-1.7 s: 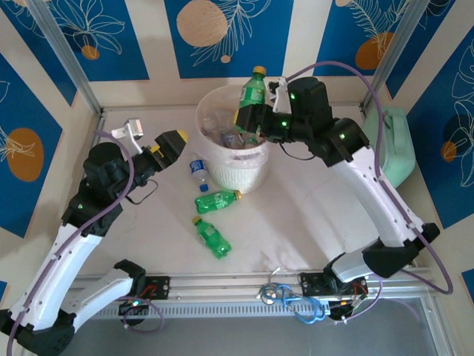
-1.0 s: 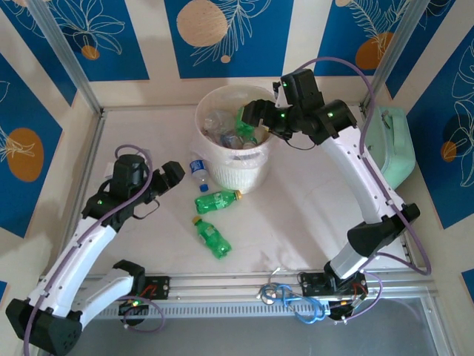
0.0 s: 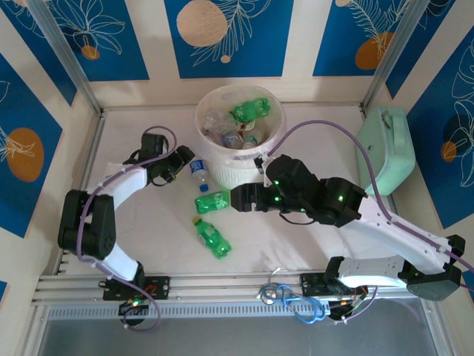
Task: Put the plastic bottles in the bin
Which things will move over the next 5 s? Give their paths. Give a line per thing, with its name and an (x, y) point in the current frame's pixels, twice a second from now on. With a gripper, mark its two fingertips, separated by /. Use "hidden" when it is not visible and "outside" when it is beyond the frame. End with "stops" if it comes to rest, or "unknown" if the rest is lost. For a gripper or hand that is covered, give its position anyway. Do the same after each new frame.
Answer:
clear bottle with blue label: (199, 171) (199, 171) (199, 171) (197, 173) (180, 176) (181, 168) (190, 161) (200, 161) (202, 160) (213, 151) (235, 117)
robot's left gripper: (179, 171)/(192, 157) (183, 162)/(196, 150) (186, 167)/(201, 156) (185, 170)/(197, 163) (167, 173)/(179, 165) (158, 157)/(169, 147) (183, 147)/(188, 137) (198, 147)/(201, 138) (200, 147)/(203, 137) (181, 149)/(194, 134) (161, 169)/(181, 154)
robot's right gripper: (233, 196)/(254, 193) (232, 202)/(253, 199) (232, 205)/(252, 203) (235, 205)/(256, 203) (239, 204)/(259, 202) (230, 196)/(248, 194) (208, 189)/(224, 187) (207, 181)/(219, 180) (209, 182)/(215, 181) (223, 166)/(229, 166) (237, 134)/(246, 135)

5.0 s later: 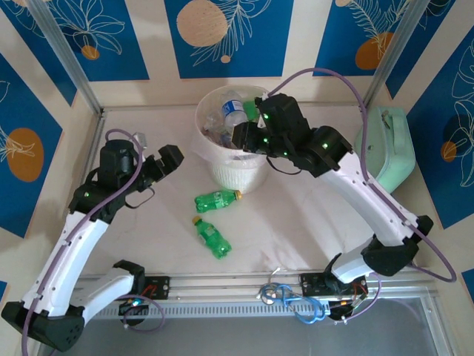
clear bottle with blue label: (235, 117) (234, 125) (233, 133) (232, 138) stops
green bottle with yellow cap: (213, 237) (213, 237) (213, 237) (213, 237) (213, 237) (212, 238) (212, 238) (212, 230) (212, 218) (216, 206) (226, 197)
robot's left gripper: (161, 168)/(181, 154) (166, 188)/(183, 173) (175, 206)/(187, 189) (183, 215)/(194, 202) (185, 230)/(200, 220) (190, 229)/(204, 219) (192, 227)/(201, 220) (193, 224)/(199, 219) (195, 202)/(201, 199) (218, 170)/(223, 170) (232, 165)/(236, 165)
robot's right gripper: (237, 134)/(246, 135) (240, 130)/(261, 133) (233, 156)/(255, 154) (244, 195)/(264, 192) (244, 198)/(265, 196) (243, 200)/(263, 198) (243, 200)/(263, 198) (243, 200)/(263, 198) (233, 203)/(255, 200) (218, 201)/(238, 198) (217, 195)/(233, 193)

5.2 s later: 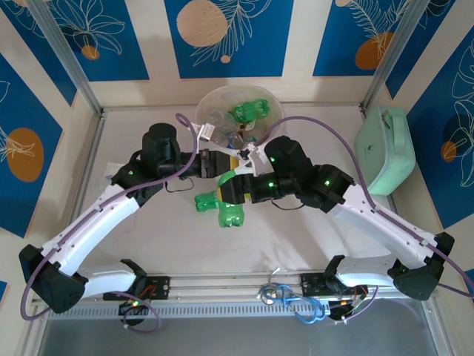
green bottle with yellow cap: (230, 194) (233, 185) (258, 120) (258, 104) (252, 135) hidden (257, 138) stops
green bottle with yellow cap: (217, 200) (217, 200) (217, 200) (217, 200) (217, 200) (217, 200) (217, 200) (218, 200) (222, 206) (227, 215) (228, 214)
robot's left gripper: (234, 162)/(237, 162) (223, 152)/(235, 149) (155, 161)/(174, 149) (165, 195)/(183, 180) (170, 199)/(186, 183) (179, 196)/(192, 181) (186, 194)/(196, 184) (193, 195)/(202, 186) (204, 207)/(215, 200) (195, 206)/(218, 209) (206, 215)/(227, 224)
robot's right gripper: (218, 195)/(232, 193) (223, 183)/(235, 181) (251, 112)/(263, 118) (252, 99)/(267, 103) (254, 110)/(276, 114) (238, 127)/(263, 126) (251, 178)/(275, 176) (259, 196)/(282, 199) (270, 195)/(291, 203) (276, 197)/(296, 208) (279, 196)/(299, 208)

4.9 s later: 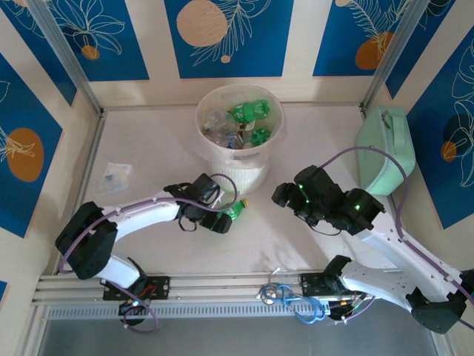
green bottle with yellow cap: (228, 214) (228, 214) (230, 211) (239, 203) (250, 195) (253, 190) (255, 178) (263, 117) (251, 105) (242, 131) (241, 135)
robot's left gripper: (204, 217)/(225, 226) (211, 218)/(228, 226) (214, 219)/(227, 226) (227, 213)/(238, 218) (244, 206)/(250, 208) (247, 204)/(251, 206) (245, 202)/(251, 206) (184, 170)/(204, 173) (159, 182)/(185, 177) (162, 188)/(186, 181) (148, 176)/(176, 170)
robot's right gripper: (279, 196)/(299, 208) (279, 196)/(299, 208) (283, 195)/(302, 207) (270, 187)/(288, 197) (248, 186)/(268, 193) (244, 182)/(262, 188) (245, 181)/(259, 186) (259, 110)/(273, 119) (245, 86)/(259, 95) (239, 98)/(259, 110) (249, 117)/(274, 122)

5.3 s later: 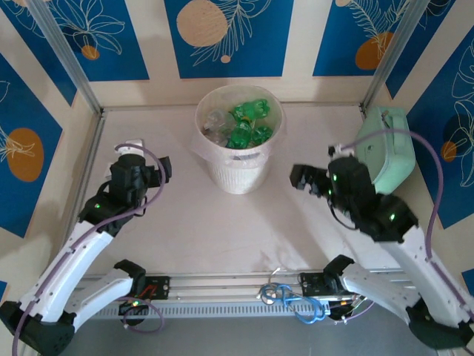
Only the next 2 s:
robot's left gripper: (130, 163)/(161, 159) (126, 176)/(153, 173) (129, 173)/(155, 170) (135, 169)/(161, 168) (136, 169)/(162, 168)
robot's right gripper: (298, 167)/(328, 172) (325, 193)/(353, 202) (318, 178)/(343, 184) (305, 166)/(329, 168) (304, 166)/(328, 168)

